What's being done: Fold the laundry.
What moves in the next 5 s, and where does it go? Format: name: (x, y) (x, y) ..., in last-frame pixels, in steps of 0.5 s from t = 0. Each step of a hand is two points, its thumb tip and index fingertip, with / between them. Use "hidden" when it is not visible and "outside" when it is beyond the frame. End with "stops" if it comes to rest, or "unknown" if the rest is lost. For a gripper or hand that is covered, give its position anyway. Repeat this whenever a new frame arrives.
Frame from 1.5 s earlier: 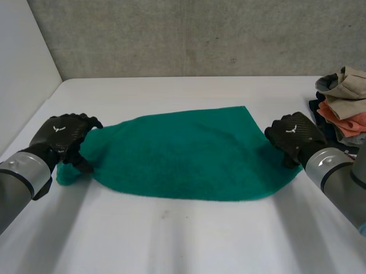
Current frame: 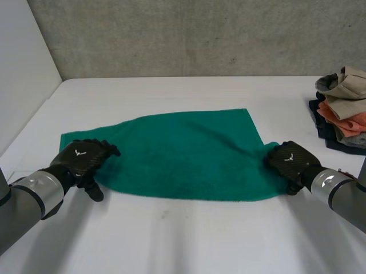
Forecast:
green towel: (179, 156) (179, 156) (179, 155) (178, 159) (174, 168) (179, 168) (179, 168) (177, 151) (175, 134) (172, 109) (168, 55)
left black-gloved robot hand: (99, 198)/(119, 154) (96, 188)/(111, 155) (94, 177)/(103, 156) (93, 163)/(98, 149) (94, 143)/(97, 131) (98, 174)/(111, 139) (101, 215)/(114, 182) (79, 168)/(89, 144) (57, 121)/(64, 105) (37, 73)/(43, 65) (30, 23)/(38, 19)
right black-gloved robot hand: (290, 192)/(265, 162) (292, 185)/(271, 161) (293, 177)/(276, 159) (299, 161)/(287, 147) (313, 132)/(304, 119) (290, 149)/(278, 128) (289, 155)/(278, 136) (315, 129)/(304, 111) (341, 103)/(330, 85) (357, 73)/(345, 56) (328, 32)/(321, 18)

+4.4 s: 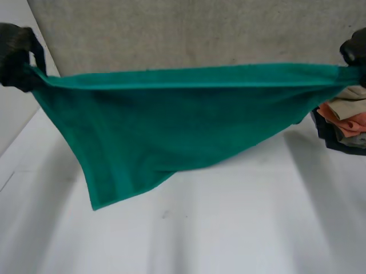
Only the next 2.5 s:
green towel: (173, 120) (169, 66) (172, 58) (186, 120) (196, 176) (190, 163)
left black-gloved robot hand: (39, 83)/(44, 74) (32, 33)/(39, 28) (40, 40)/(47, 35) (71, 130)/(75, 122) (59, 212)/(67, 203) (79, 151)/(86, 141)
right black-gloved robot hand: (363, 82)/(350, 64) (334, 40)/(326, 26) (310, 51)/(304, 38) (293, 139)/(285, 125) (333, 208)/(308, 192) (308, 160)/(293, 145)

